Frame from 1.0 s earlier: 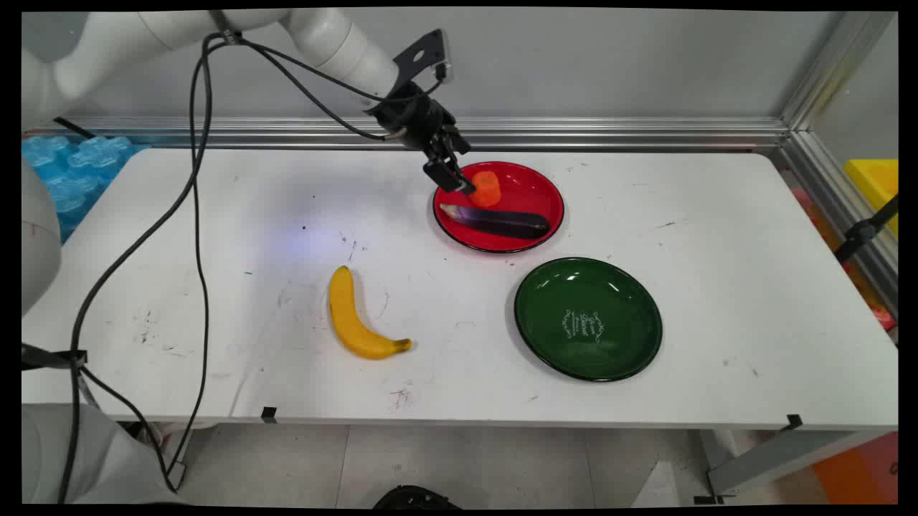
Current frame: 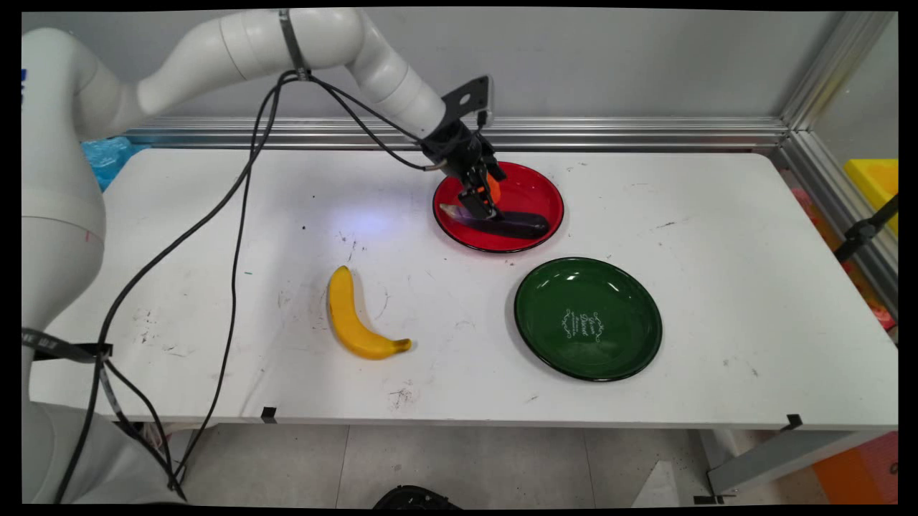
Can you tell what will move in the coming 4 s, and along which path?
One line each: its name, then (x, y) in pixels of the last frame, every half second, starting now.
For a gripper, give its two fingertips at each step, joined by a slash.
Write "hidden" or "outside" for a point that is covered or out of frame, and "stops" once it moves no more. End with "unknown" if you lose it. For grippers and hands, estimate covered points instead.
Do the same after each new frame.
purple eggplant: (498, 222) (498, 222) (498, 222) (498, 221) (506, 211) (525, 215) (550, 234) (569, 256) (582, 274)
robot gripper: (493, 216)/(503, 178) (496, 233)/(509, 195) (503, 234)/(513, 210) (505, 231)/(514, 213) (515, 221)/(522, 202) (536, 226)/(544, 206) (563, 244)/(569, 222) (583, 267)/(589, 244) (595, 286)/(601, 262)

